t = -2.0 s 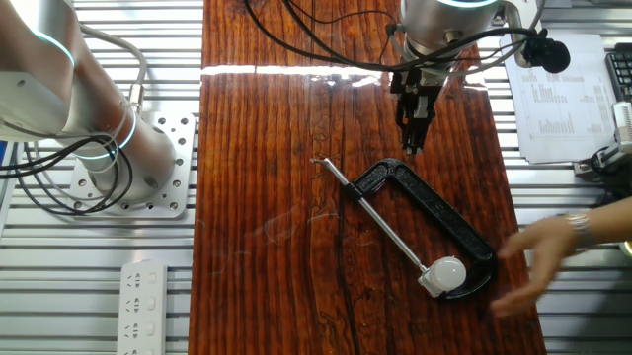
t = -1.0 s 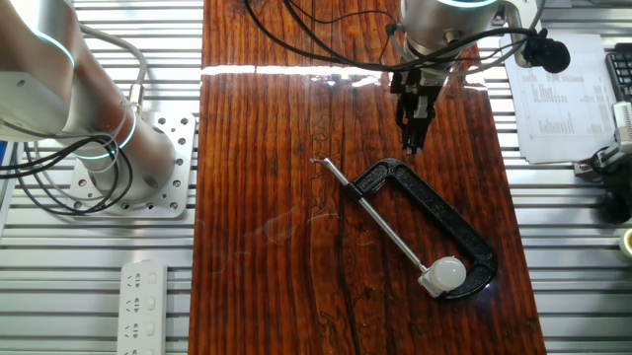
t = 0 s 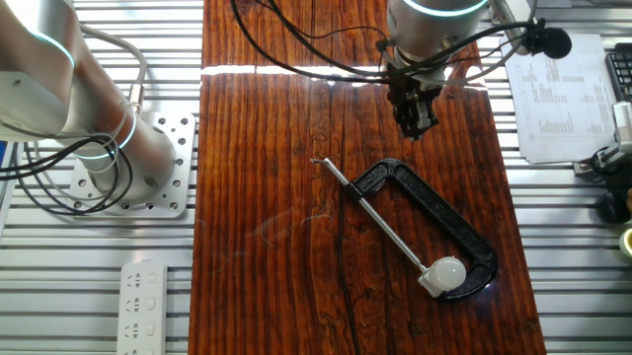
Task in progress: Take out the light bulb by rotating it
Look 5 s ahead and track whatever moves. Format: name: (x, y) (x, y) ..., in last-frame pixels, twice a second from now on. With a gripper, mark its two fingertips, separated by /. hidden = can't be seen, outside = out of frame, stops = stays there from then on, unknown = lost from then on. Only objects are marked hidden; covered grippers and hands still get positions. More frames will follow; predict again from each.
gripper: (398, 108)/(408, 139) (402, 121)/(405, 127) (402, 124)/(402, 124) stops

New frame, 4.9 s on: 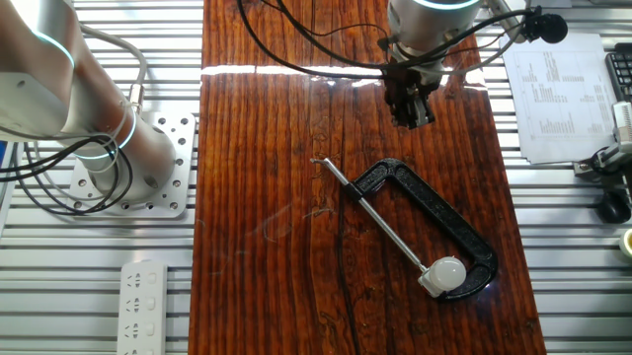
gripper: (398, 122)/(398, 122) (397, 122)/(397, 122) (397, 122)/(397, 122) (397, 122)/(397, 122) (397, 122)/(397, 122) (397, 122)/(397, 122) (401, 124)/(401, 124) (422, 138)/(422, 138) (439, 155)/(439, 155) (448, 163)/(448, 163) (445, 163)/(445, 163)

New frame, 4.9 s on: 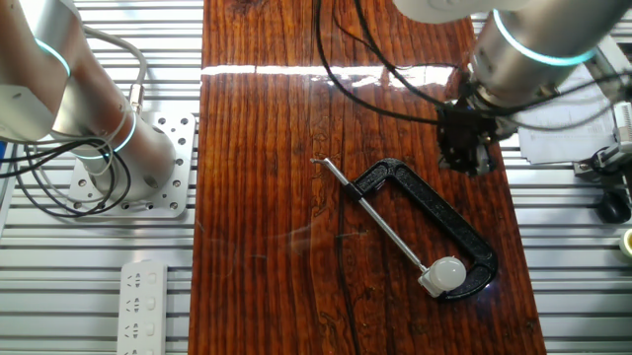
gripper: (445, 163)/(445, 163) (444, 165)/(444, 165) (455, 182)/(455, 182) (461, 201)/(461, 201) (464, 234)/(464, 234) (463, 235)/(463, 235) (469, 245)/(471, 247) (463, 246)/(472, 257) (457, 253)/(474, 274) (452, 252)/(468, 272) (448, 255)/(465, 275)

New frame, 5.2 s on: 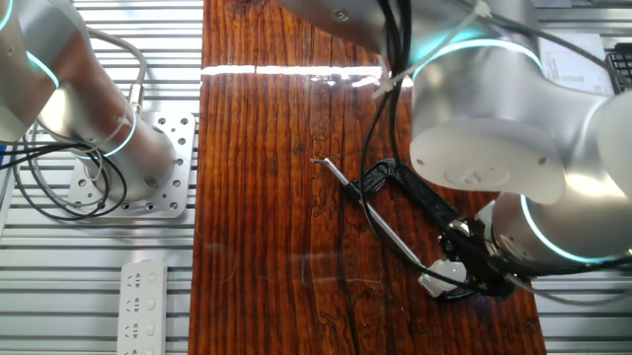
gripper: (449, 259)/(466, 279) (445, 255)/(470, 284) (440, 254)/(466, 283) (439, 256)/(464, 285) (441, 261)/(460, 283) (441, 262)/(460, 282) (441, 262)/(461, 282) (440, 264)/(463, 280) stops

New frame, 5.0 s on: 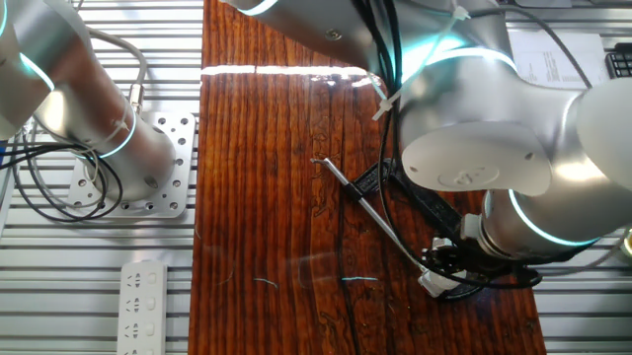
gripper: (438, 267)/(464, 272) (438, 268)/(464, 269) (438, 270)/(464, 268) (438, 271)/(463, 267) (438, 272)/(463, 265) (439, 273)/(462, 263) (440, 274)/(462, 262) (440, 275)/(461, 260) stops

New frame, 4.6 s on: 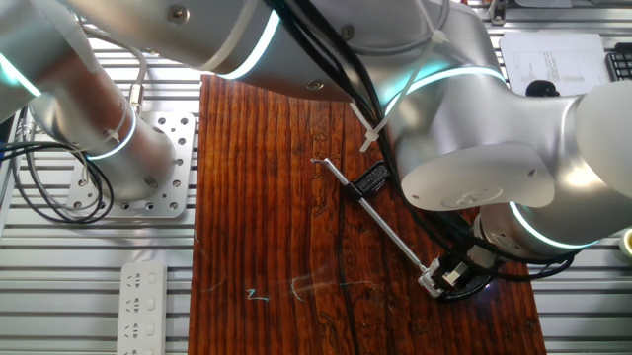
gripper: (442, 276)/(458, 257) (443, 277)/(457, 256) (445, 278)/(456, 255) (446, 279)/(454, 255) (447, 279)/(454, 254) (449, 278)/(456, 254) (449, 280)/(460, 247) (450, 277)/(466, 246) (448, 271)/(474, 248) (444, 263)/(480, 255) (443, 256)/(481, 264)

